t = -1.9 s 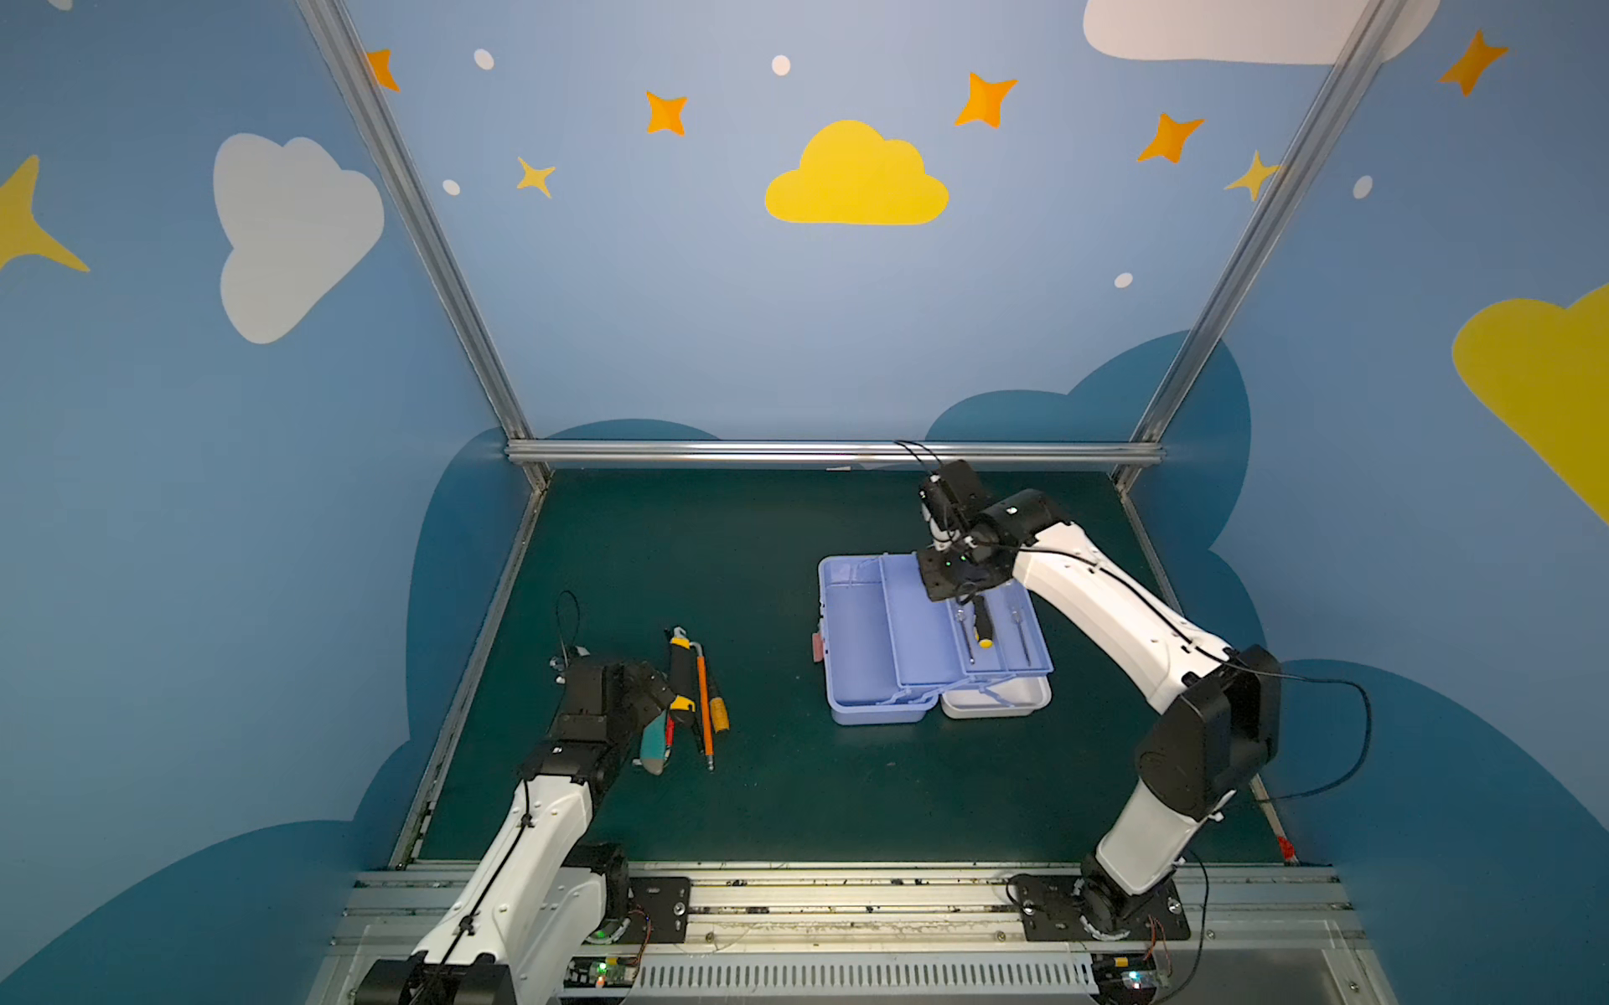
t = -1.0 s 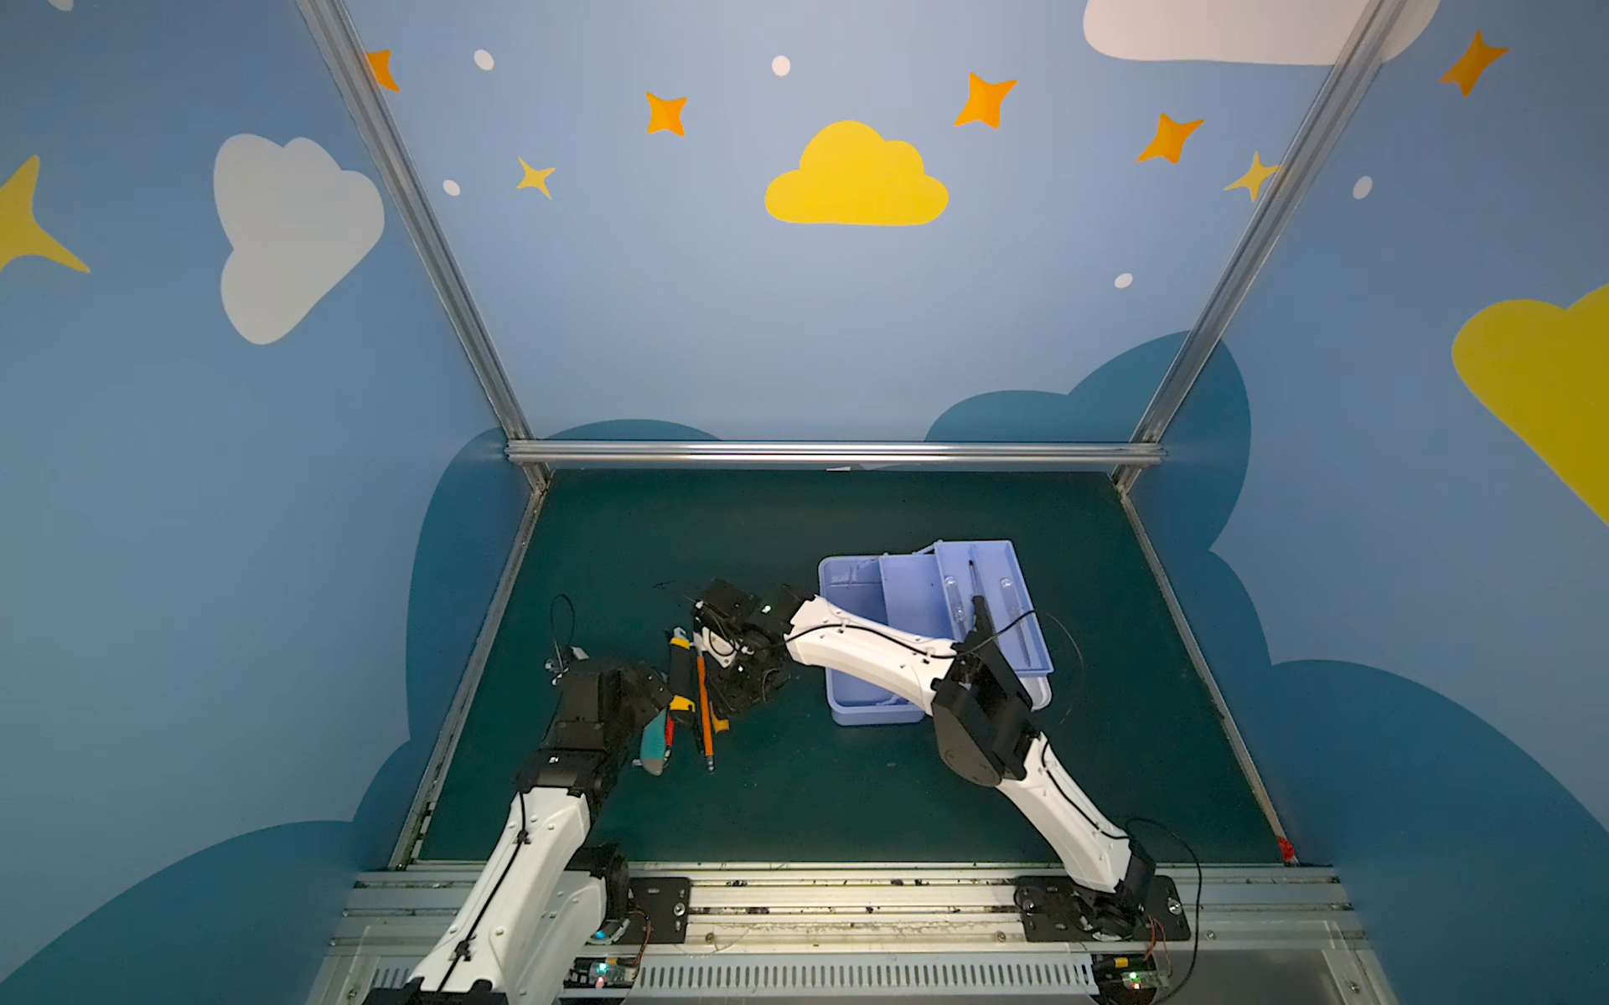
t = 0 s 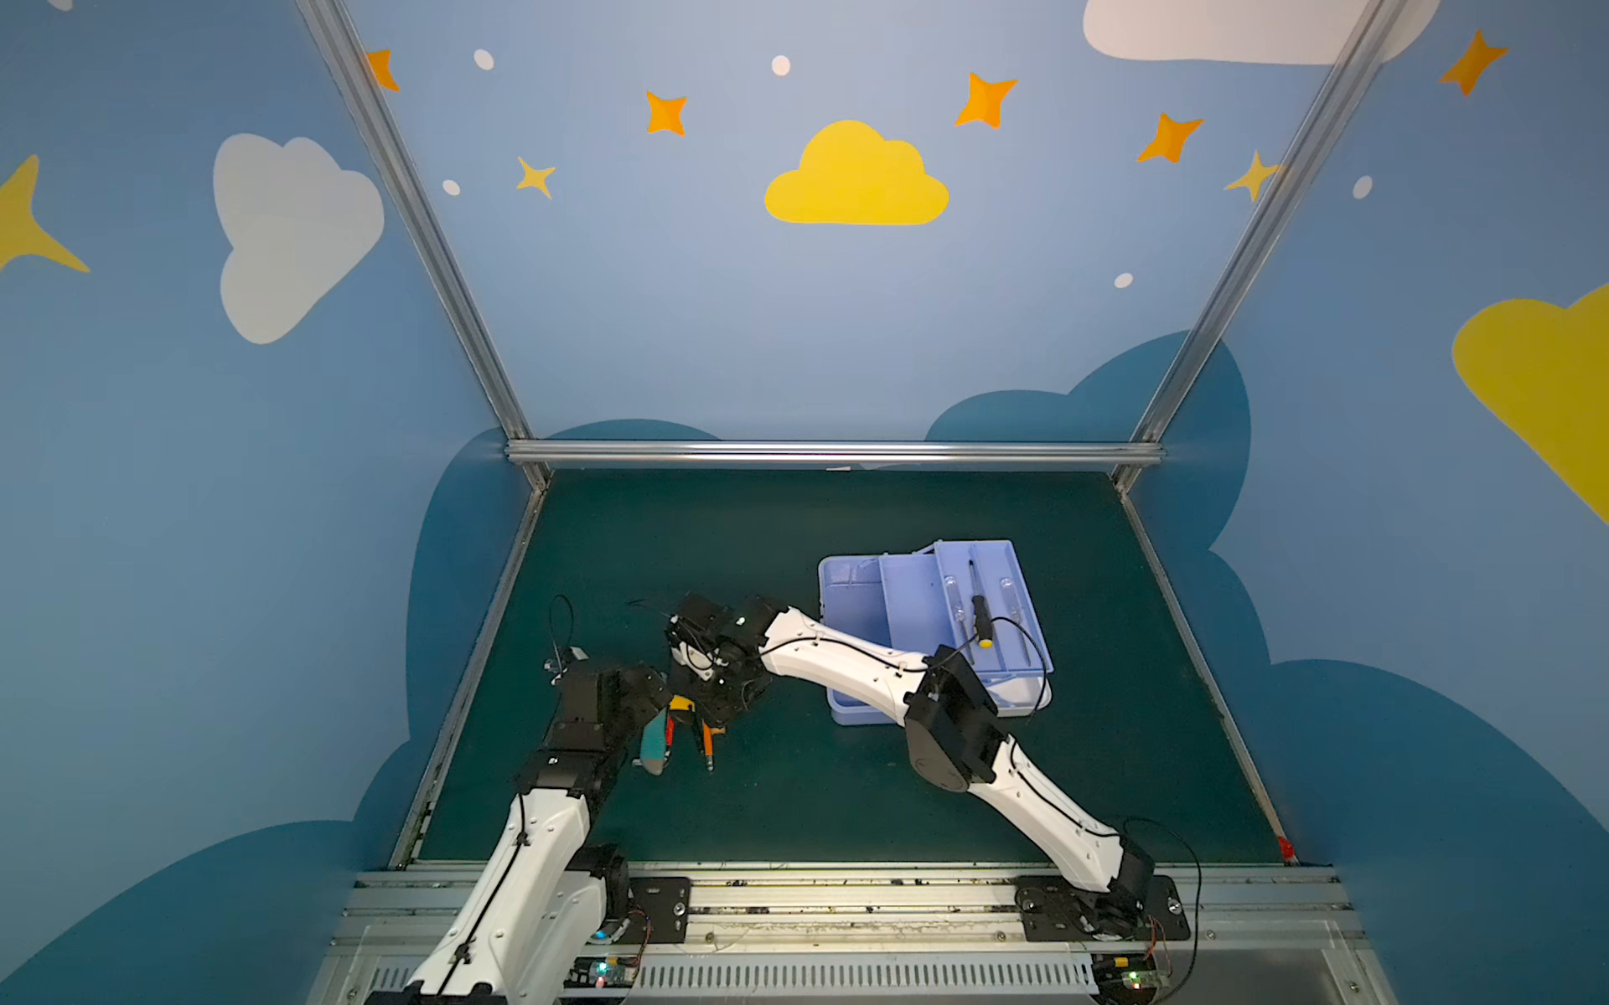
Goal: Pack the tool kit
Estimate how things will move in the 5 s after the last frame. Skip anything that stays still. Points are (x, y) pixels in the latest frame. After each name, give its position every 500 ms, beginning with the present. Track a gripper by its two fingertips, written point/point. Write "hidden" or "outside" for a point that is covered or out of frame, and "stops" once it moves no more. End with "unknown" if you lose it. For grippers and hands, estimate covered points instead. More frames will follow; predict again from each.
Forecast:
orange-handled screwdriver: (716, 698) (743, 680) (759, 668) hidden hidden (1010, 608) stops
right gripper: (709, 714)/(727, 709) (737, 698)/(753, 693) (775, 667)/(790, 662) (869, 623)/(884, 619) (979, 611)/(994, 609) (1000, 625)/(1018, 622) (882, 638)/(903, 634) (754, 659)/(774, 653) (700, 694)/(720, 686) (698, 707)/(718, 699) (714, 705)/(730, 696)

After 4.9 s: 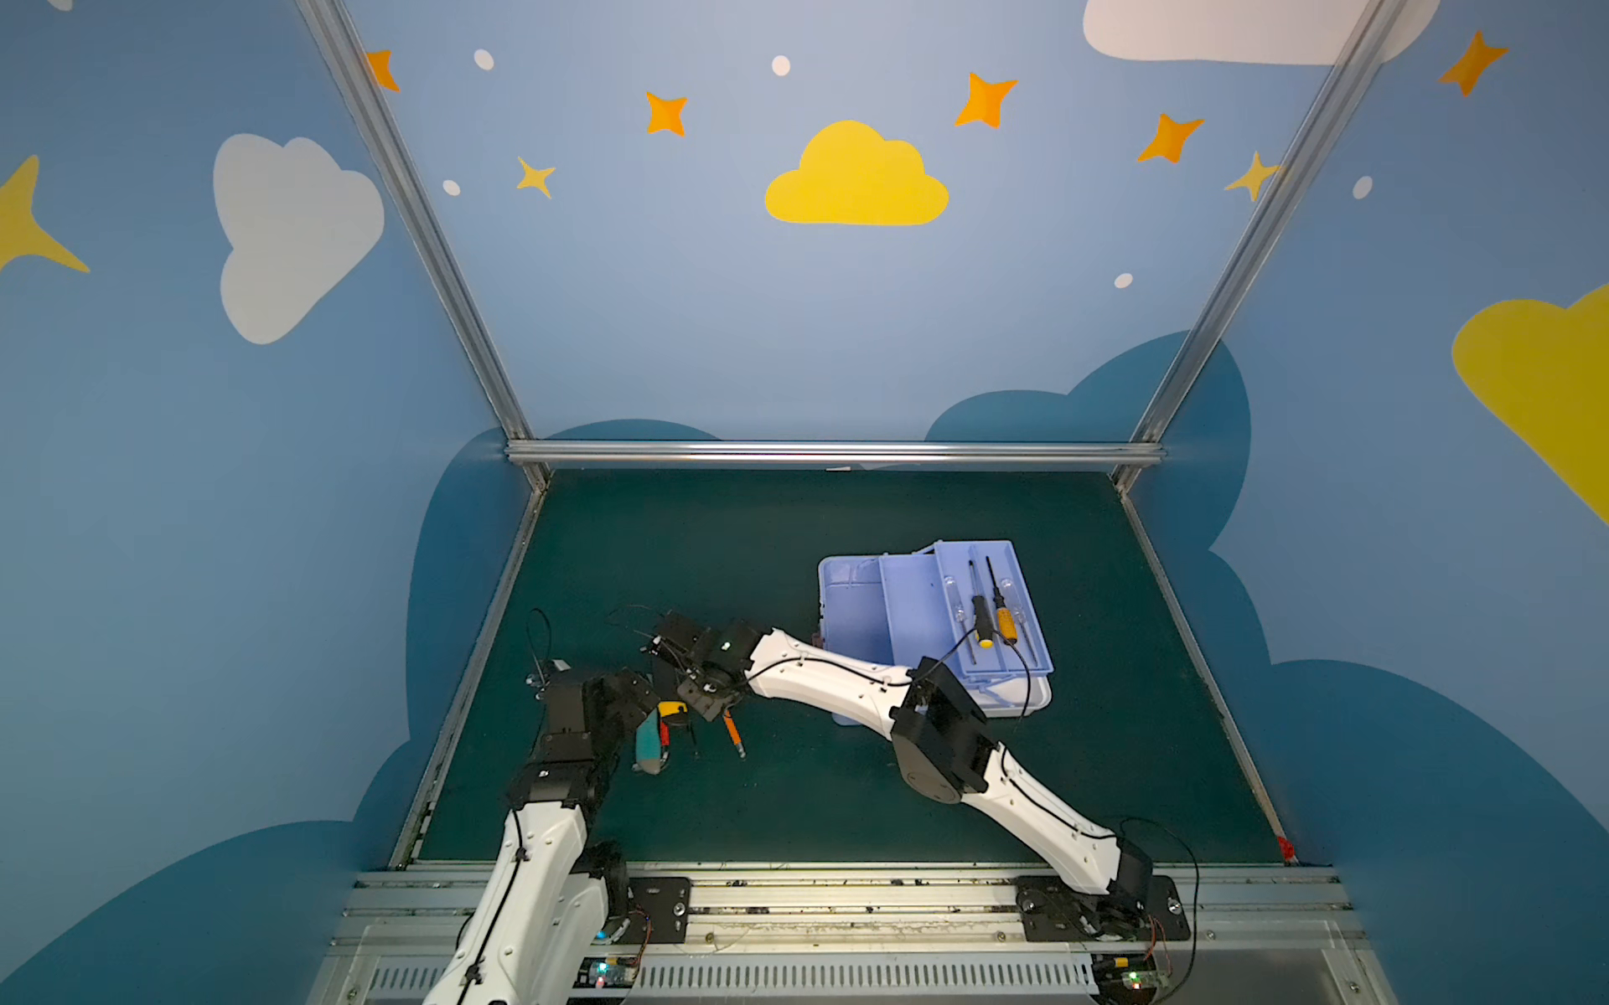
orange hex key: (716, 698) (758, 667) (803, 637) (841, 634) (856, 646) stops
right gripper: (707, 711)/(724, 703) (745, 676)/(760, 667) (791, 639)/(806, 633) (830, 632)/(845, 628) (845, 641)/(861, 639) (841, 642)/(861, 639) (803, 651)/(826, 648) (711, 690)/(734, 684) (656, 714)/(679, 706) (658, 712)/(680, 703) (671, 702)/(690, 692)

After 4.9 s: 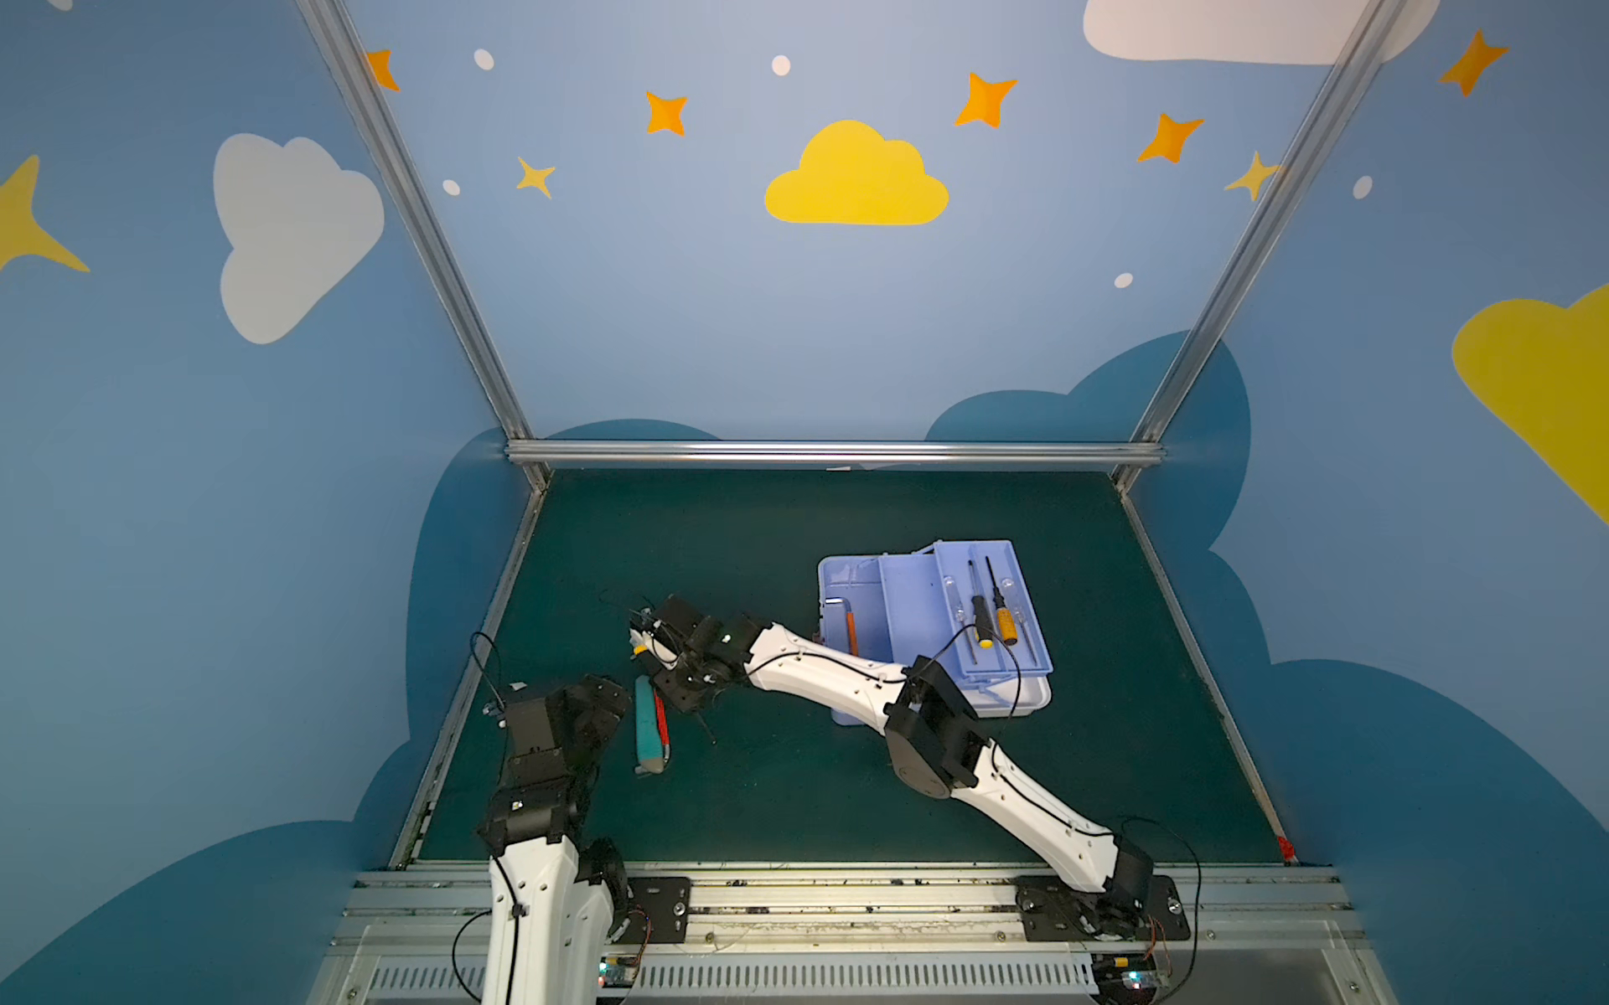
black and yellow utility knife: (661, 678) (676, 671) (711, 647) (825, 578) (910, 626) stops
black hex key: (684, 696) (694, 683) (694, 681) (694, 681) (694, 681) (694, 681) (694, 681) (694, 681) (694, 681) (694, 681) (706, 669)
right gripper: (666, 703)/(686, 693) (689, 698)/(707, 688) (724, 683)/(742, 673) (825, 628)/(845, 623) (902, 656)/(923, 651) (898, 651)/(923, 646) (784, 678)/(806, 673) (727, 694)/(745, 686) (707, 703)/(721, 691) (705, 700)/(717, 691) (715, 688)/(725, 680)

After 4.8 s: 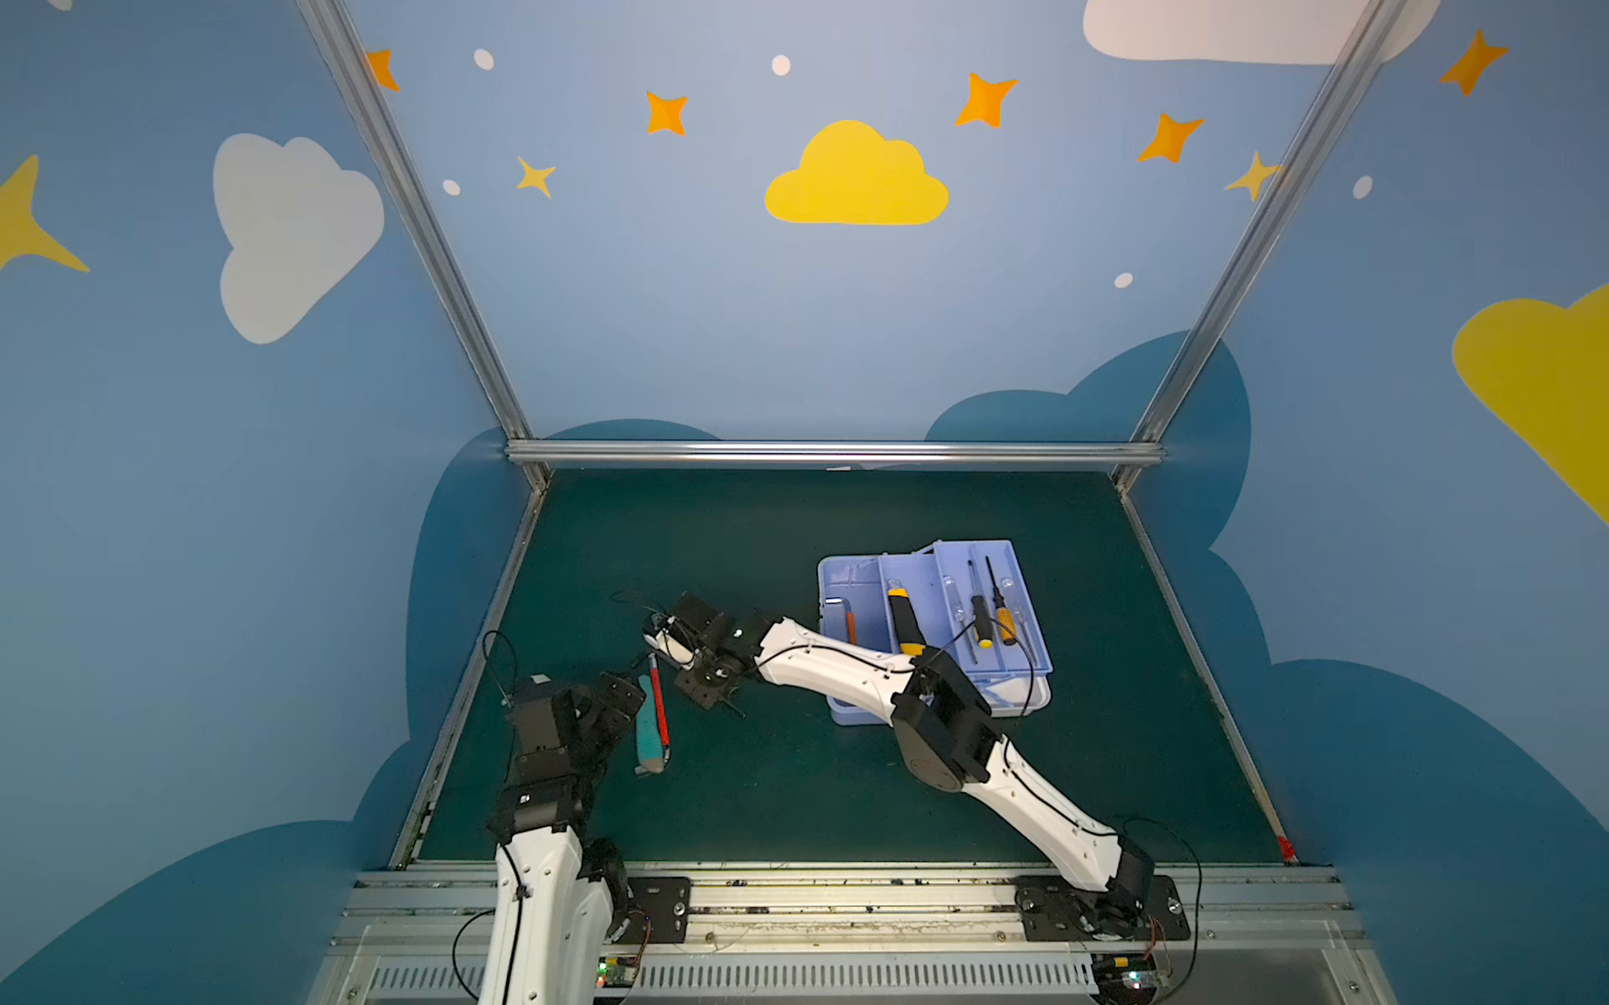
black hex key: (694, 681) (724, 651) (767, 618) (843, 623) (861, 634) stops
red hex key: (661, 716) (661, 716) (661, 716) (661, 716) (661, 716) (661, 716) (661, 716) (661, 716) (660, 716) (675, 703) (695, 676)
left gripper: (641, 698)/(626, 678) (644, 698)/(629, 678) (646, 697)/(631, 677) (646, 694)/(631, 674) (646, 693)/(631, 673) (646, 693)/(631, 673) (622, 674)/(607, 654) (636, 686)/(616, 664) (663, 696)/(643, 680) (702, 689)/(690, 671) (743, 659)/(738, 636)
right gripper: (704, 698)/(714, 691) (731, 672)/(741, 664) (769, 641)/(781, 633) (842, 640)/(854, 634) (857, 645)/(869, 640) (847, 636)/(865, 631) (737, 644)/(757, 645) (702, 674)/(722, 679) (755, 644)/(772, 654) (799, 624)/(814, 637) (807, 638)/(824, 649)

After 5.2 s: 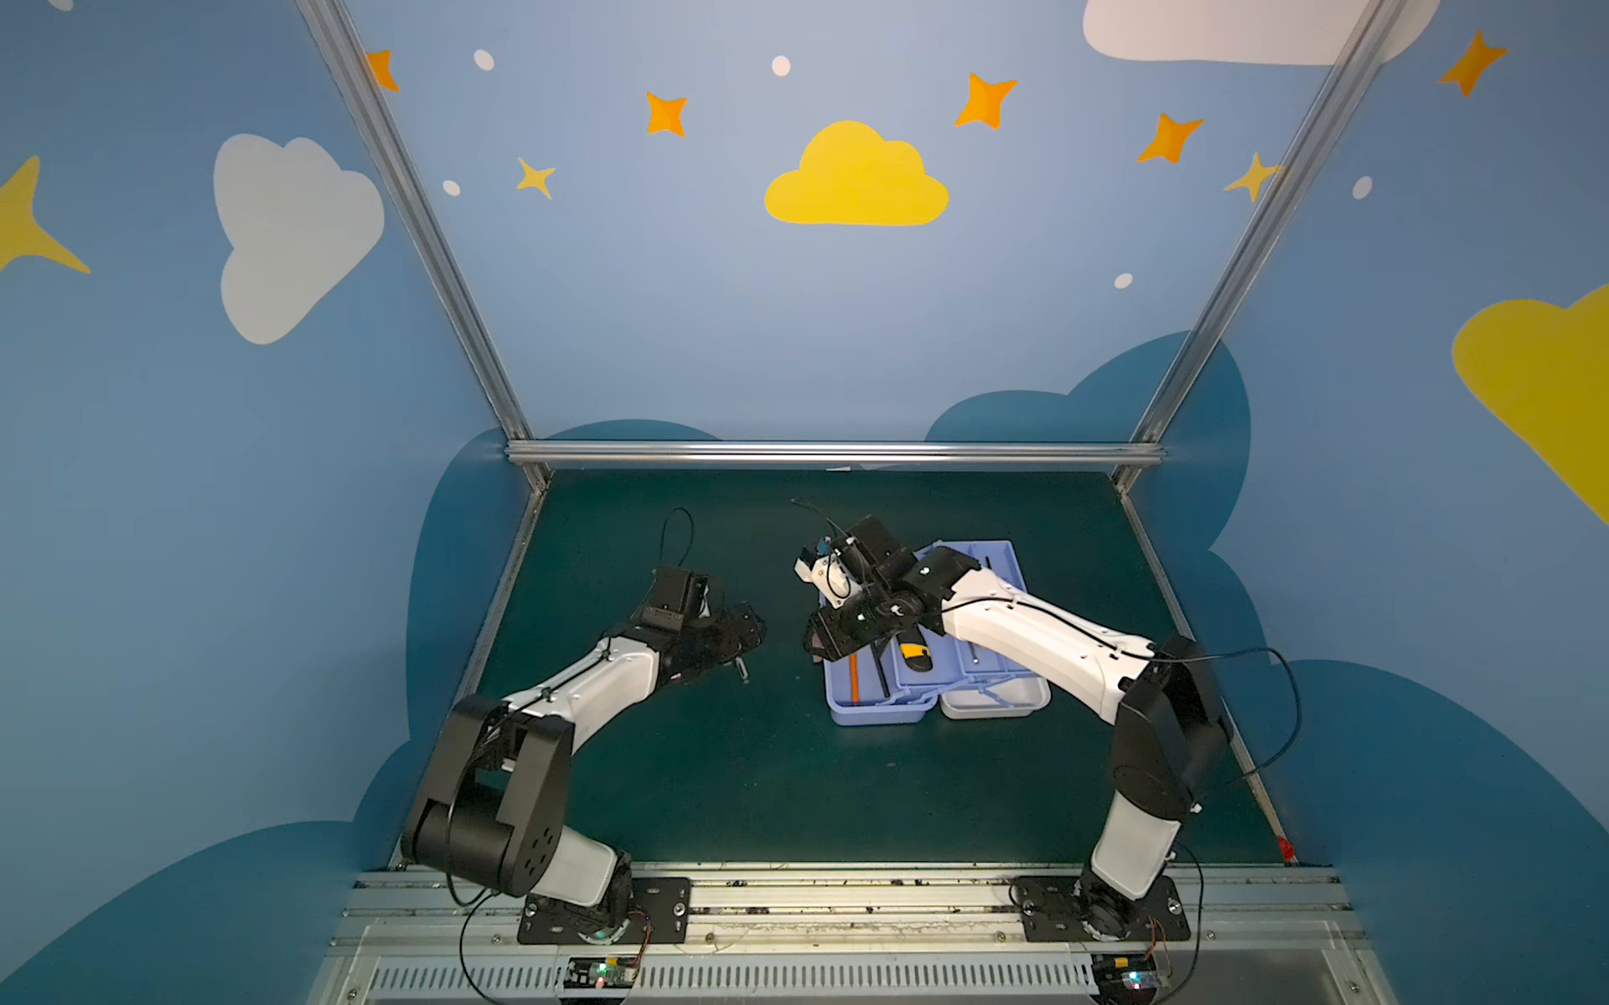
red hex key: (699, 666) (689, 671) (689, 671) (686, 663) (714, 672) (732, 681) (732, 681) (754, 679) (817, 648) (860, 634) (864, 646)
left gripper: (757, 646)/(752, 623) (674, 653)/(656, 626) (656, 666)/(638, 642) (645, 671)/(628, 648) (647, 677)/(629, 655) stops
right gripper: (807, 646)/(825, 656) (734, 668)/(752, 671) (723, 670)/(739, 673) (716, 671)/(731, 677) (739, 690)/(754, 689) (747, 698)/(762, 690) (738, 694)/(751, 686) (756, 692)/(768, 684) (814, 661)/(827, 655) (849, 642)/(865, 637) (848, 646)/(867, 641)

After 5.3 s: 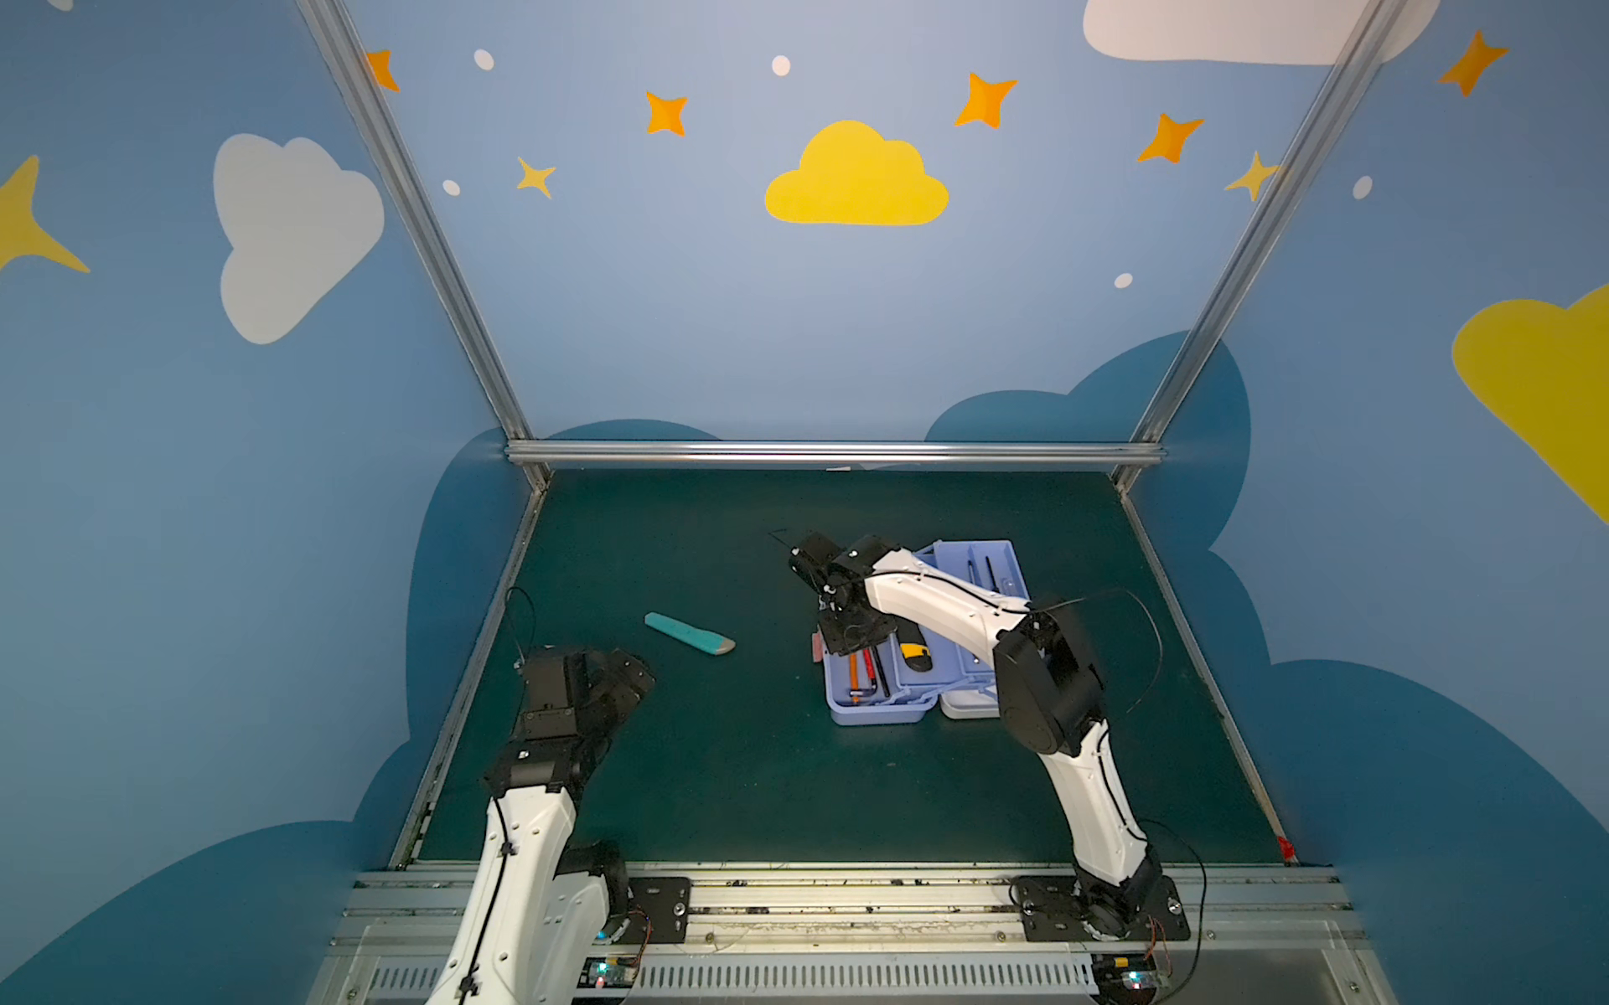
teal utility knife: (689, 633) (689, 633) (689, 633) (688, 634) (687, 635) (686, 636) (713, 608) (836, 580) (900, 602) (919, 618) (920, 621)
left gripper: (654, 683)/(639, 661) (646, 680)/(631, 657) (638, 677)/(623, 654) (635, 677)/(620, 654) (634, 678)/(619, 655) (633, 678)/(618, 656) (642, 674)/(626, 652) (704, 667)/(691, 643) (749, 656)/(737, 631) (783, 647)/(771, 621) (802, 643)/(789, 616)
right gripper: (847, 648)/(867, 643) (780, 657)/(801, 649) (712, 666)/(735, 655) (699, 664)/(719, 652) (699, 660)/(716, 647) (700, 656)/(714, 643) (730, 638)/(744, 625) (837, 627)/(854, 619) (894, 642)/(912, 636) (911, 652)/(930, 647) (913, 653)/(933, 648)

